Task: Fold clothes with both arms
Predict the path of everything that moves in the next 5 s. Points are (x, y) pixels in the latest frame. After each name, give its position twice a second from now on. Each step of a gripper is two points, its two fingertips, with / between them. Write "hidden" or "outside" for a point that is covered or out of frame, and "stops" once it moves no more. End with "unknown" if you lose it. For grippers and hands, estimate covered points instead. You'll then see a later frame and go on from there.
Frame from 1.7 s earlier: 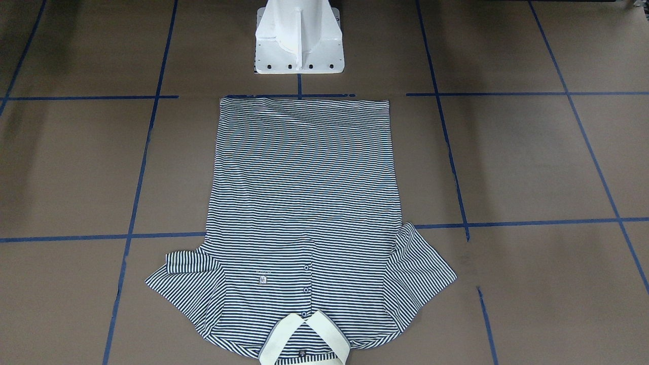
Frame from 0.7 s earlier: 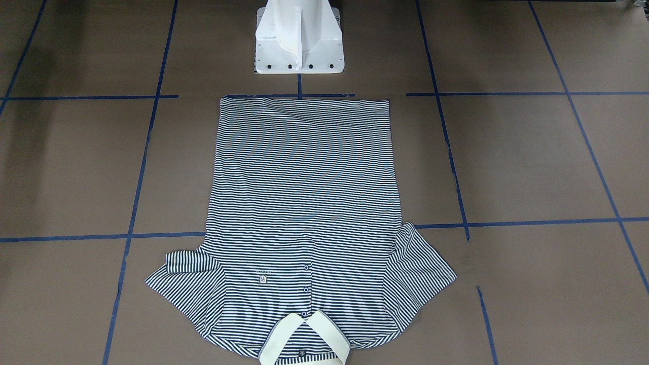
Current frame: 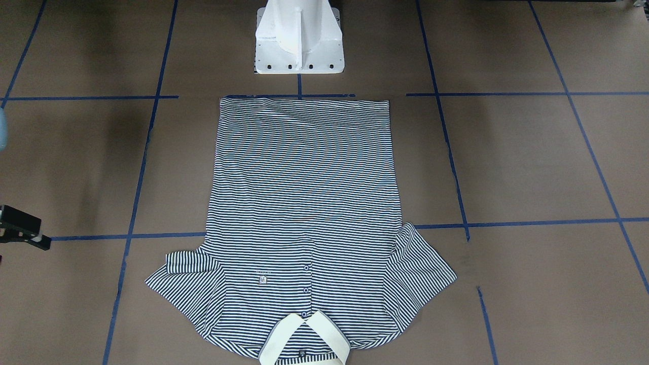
robot's left gripper: outside outside outside outside outside outside outside outside outside outside outside/(619, 220)
robot's right gripper: (43, 248)/outside (147, 268)/(105, 274) (178, 270)/(138, 276) (172, 275)/(133, 282) (171, 283)/(134, 288) (161, 288)/(151, 290) (162, 288)/(161, 288) (199, 271)/(198, 271) (262, 286)/(260, 286) (281, 292)/(255, 297) (279, 263)/(234, 271)

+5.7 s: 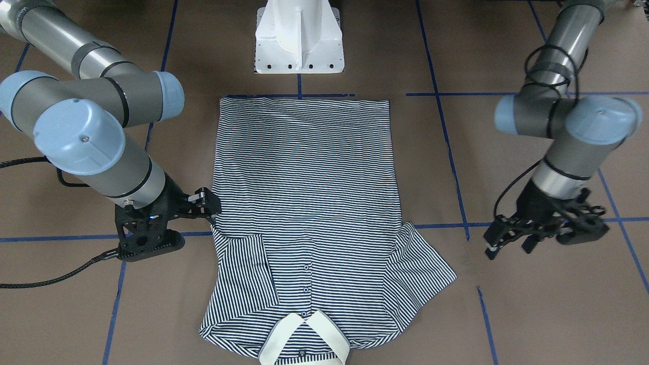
robot's left gripper: (518, 257)/(484, 262) (466, 276)/(433, 284) (462, 281)/(430, 289) (460, 285)/(435, 290) (446, 289)/(444, 289) (424, 283)/(424, 283) (374, 281)/(373, 281) (352, 291)/(350, 292) (353, 277)/(326, 288) (400, 231)/(362, 235) (448, 194)/(408, 192)
robot's right gripper: (210, 223)/(165, 235) (205, 225)/(160, 235) (210, 227)/(166, 236) (211, 227)/(167, 236) (211, 229)/(166, 238) (210, 229)/(166, 238) (209, 230)/(165, 239) (208, 229)/(165, 239) (212, 225)/(169, 235) (235, 182)/(196, 186) (248, 130)/(214, 130)

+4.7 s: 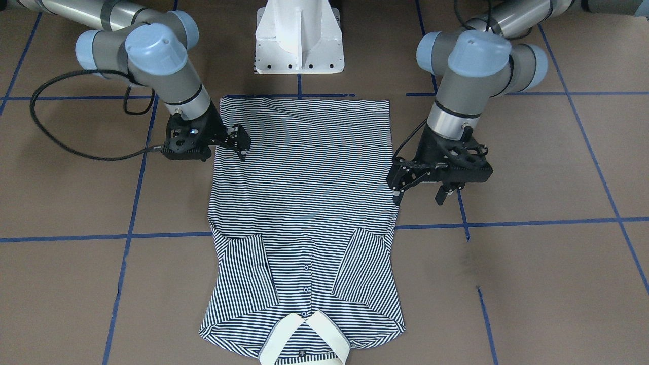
robot's left gripper: (431, 209)/(392, 210) (450, 191)/(410, 189) (446, 189)/(406, 187) (446, 190)/(405, 188) (445, 190)/(405, 188) (445, 190)/(405, 187) (445, 189)/(405, 187) (444, 189)/(404, 186) (442, 188)/(402, 185) (421, 144)/(389, 147) (393, 110)/(368, 120)
robot's right gripper: (244, 160)/(208, 161) (249, 119)/(216, 118) (242, 114)/(210, 112) (243, 110)/(212, 108) (242, 108)/(214, 106) (240, 107)/(214, 105) (236, 107)/(219, 106) (231, 107)/(224, 106) (231, 105)/(230, 105) (233, 107)/(232, 107) (237, 103)/(236, 103)

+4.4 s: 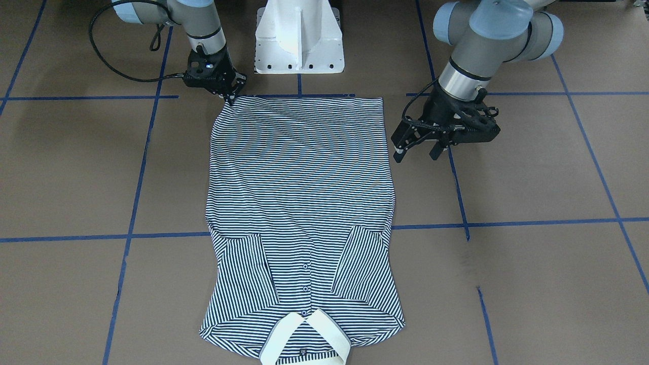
striped polo shirt: (301, 229) (301, 229) (301, 229) (301, 229) (301, 229) (301, 229) (301, 229) (301, 226) (300, 212) (300, 204) (301, 197)
robot's left gripper: (425, 150)/(393, 153) (395, 113)/(369, 122) (387, 99)/(362, 109) (387, 99)/(363, 109) (388, 101)/(365, 111) (389, 103)/(368, 112) (382, 108)/(375, 112) (375, 105)/(375, 105) (366, 75)/(365, 76) (363, 45)/(362, 45) (367, 55)/(366, 55)
robot's right gripper: (232, 107)/(231, 107) (237, 104)/(236, 104) (238, 103)/(237, 103) (238, 103)/(237, 103) (238, 103)/(237, 103) (238, 103)/(237, 103) (237, 103)/(237, 103) (234, 103)/(233, 103) (222, 79)/(221, 79) (213, 49)/(212, 49) (203, 75)/(203, 75)

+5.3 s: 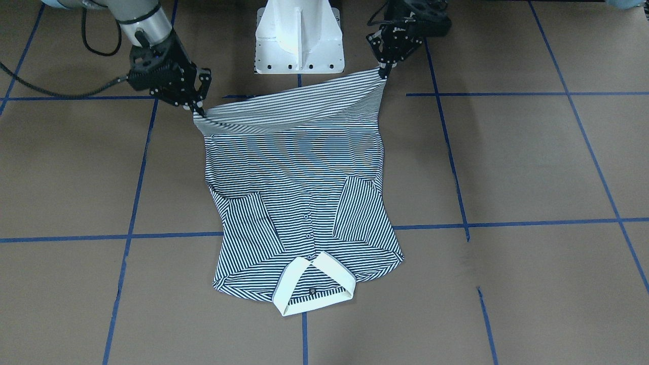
striped polo shirt: (301, 194) (304, 213) (306, 227) (307, 229) stops
robot's left gripper: (381, 76)/(381, 76) (408, 147)/(407, 147) (430, 217)/(430, 217) (433, 250)/(433, 250) (423, 258)/(422, 258) (423, 258)/(422, 258) (421, 257)/(420, 258) (428, 252)/(409, 260) (430, 243)/(399, 255) (417, 234)/(386, 244) (417, 233)/(385, 243)
robot's right gripper: (202, 119)/(201, 119) (203, 196)/(202, 197) (207, 258)/(206, 258) (215, 269)/(214, 270) (213, 276)/(212, 276) (213, 281)/(212, 282) (220, 279)/(219, 280) (227, 273)/(208, 279) (228, 235)/(189, 246) (228, 193)/(194, 202) (232, 188)/(203, 196)

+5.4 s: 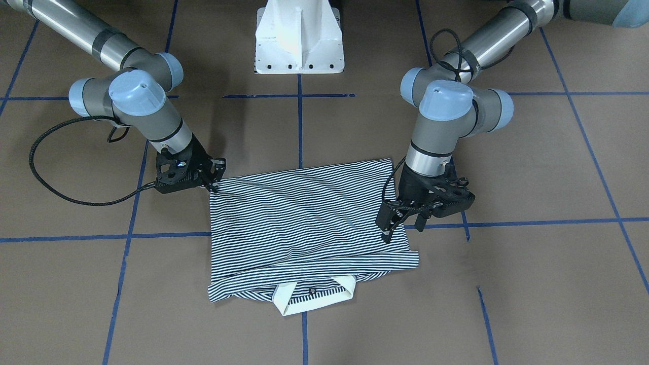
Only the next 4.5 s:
striped polo shirt: (307, 232) (297, 227) (257, 178) (251, 165) (246, 153) (241, 143) (241, 143) (241, 143) (241, 143) (251, 146)
robot's left gripper: (417, 233)/(386, 243) (415, 232)/(384, 242) (414, 231)/(383, 241) (411, 228)/(379, 237) (387, 180)/(355, 187) (354, 124)/(327, 134) (349, 132)/(323, 142) (349, 140)/(330, 149) (341, 146)/(340, 147) (359, 168)/(358, 168)
robot's right gripper: (219, 193)/(214, 194) (204, 176)/(204, 176) (197, 106)/(197, 107) (213, 61)/(209, 62) (227, 72)/(201, 81) (216, 95)/(185, 105) (217, 100)/(186, 110) stops

